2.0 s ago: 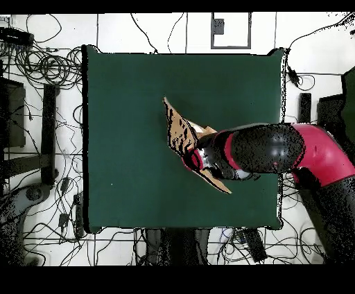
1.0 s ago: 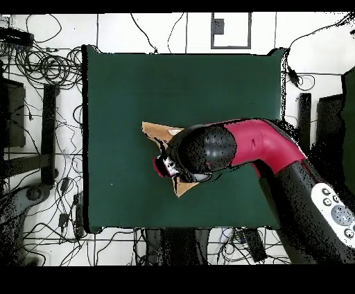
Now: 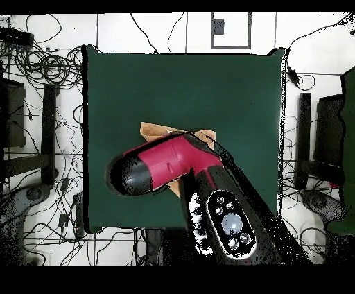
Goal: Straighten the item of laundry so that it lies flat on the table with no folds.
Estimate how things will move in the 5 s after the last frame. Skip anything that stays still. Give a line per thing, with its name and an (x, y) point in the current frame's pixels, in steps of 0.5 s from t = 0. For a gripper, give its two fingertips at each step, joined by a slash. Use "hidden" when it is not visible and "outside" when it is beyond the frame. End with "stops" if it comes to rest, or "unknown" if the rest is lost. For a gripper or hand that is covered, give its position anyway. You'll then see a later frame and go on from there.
orange-brown towel: (177, 157) (177, 158) (176, 159) (176, 159) (174, 160) (162, 165) (152, 166) stops
gripper: (151, 162)/(151, 162) (139, 171)/(139, 171) (134, 180)/(134, 180) (132, 182)/(132, 182) (128, 186)/(128, 186) (110, 186)/(110, 186) (99, 189)/(99, 189) (96, 189)/(96, 189) (100, 179)/(100, 179) (106, 172)/(106, 172) (110, 170)/(112, 169)

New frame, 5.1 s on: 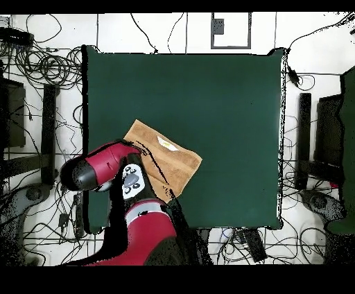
gripper: (109, 170)/(113, 168) (105, 168)/(116, 164) (108, 155)/(120, 153) (114, 149)/(127, 147) (115, 147)/(128, 145) (122, 149)/(135, 147) (131, 150)/(144, 148) (138, 155)/(138, 155) (146, 154)/(146, 154) (150, 133)/(150, 133) (147, 121)/(147, 121)

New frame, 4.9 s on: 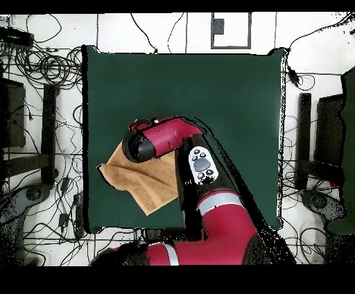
orange-brown towel: (151, 166) (151, 166) (151, 166) (151, 166) (151, 166) (151, 166) (151, 166) (151, 166) (150, 165) (150, 163) (151, 152)
gripper: (147, 122)/(147, 122) (150, 120)/(150, 120) (149, 124)/(149, 124) (148, 122)/(148, 122) (142, 128)/(142, 128) (137, 142)/(137, 142) (137, 142)/(137, 142) (137, 141)/(137, 141) (137, 139)/(137, 139) (141, 133)/(141, 133) (153, 113)/(153, 113)

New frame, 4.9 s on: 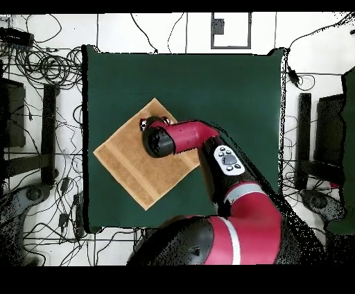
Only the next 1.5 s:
orange-brown towel: (151, 154) (151, 147) stops

